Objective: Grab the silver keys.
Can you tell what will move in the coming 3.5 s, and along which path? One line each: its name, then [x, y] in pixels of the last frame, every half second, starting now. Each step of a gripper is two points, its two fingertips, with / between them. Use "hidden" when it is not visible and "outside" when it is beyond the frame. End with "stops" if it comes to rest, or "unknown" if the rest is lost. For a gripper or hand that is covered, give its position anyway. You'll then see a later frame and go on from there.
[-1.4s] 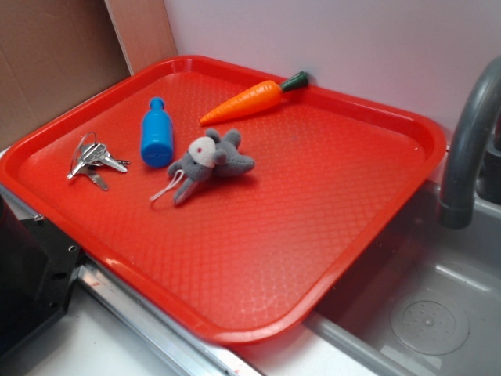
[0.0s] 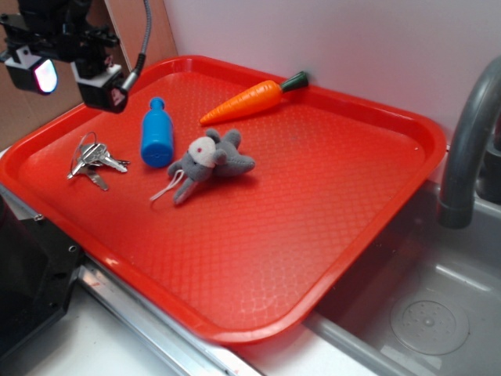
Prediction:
silver keys: [95, 160] [95, 160] [95, 160] [95, 160] [95, 160] [97, 160] [92, 138] [71, 80]
robot's right gripper: [51, 91]/[109, 104] [51, 132]/[99, 149] [54, 121]/[98, 137] [55, 121]/[99, 137] [85, 143]/[122, 157] [97, 151]/[127, 164] [100, 154]/[112, 160] [59, 72]/[68, 78]

